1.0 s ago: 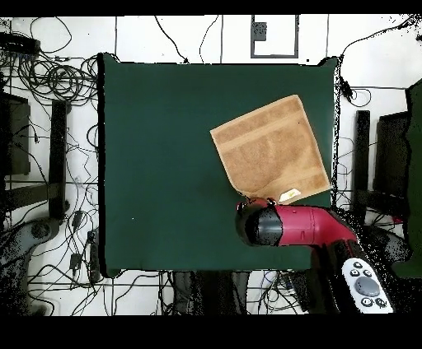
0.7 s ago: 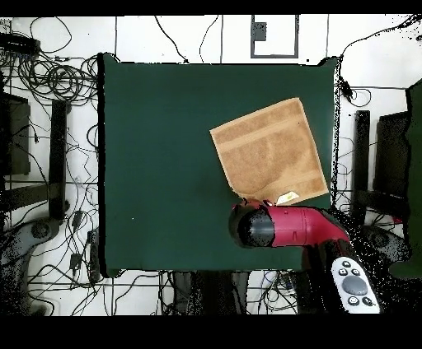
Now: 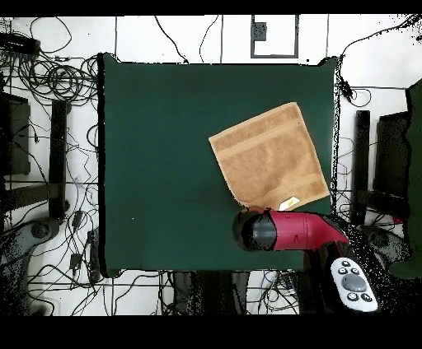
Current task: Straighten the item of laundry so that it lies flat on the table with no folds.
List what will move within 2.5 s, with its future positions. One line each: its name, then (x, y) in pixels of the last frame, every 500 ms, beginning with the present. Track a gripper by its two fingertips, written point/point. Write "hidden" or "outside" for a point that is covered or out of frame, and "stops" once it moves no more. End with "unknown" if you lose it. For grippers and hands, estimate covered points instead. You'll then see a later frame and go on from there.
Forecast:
gripper: (257, 215)/(257, 215) (261, 219)/(268, 218) (261, 220)/(274, 219) (263, 222)/(277, 222) (273, 224)/(287, 226) (287, 190)/(302, 192)

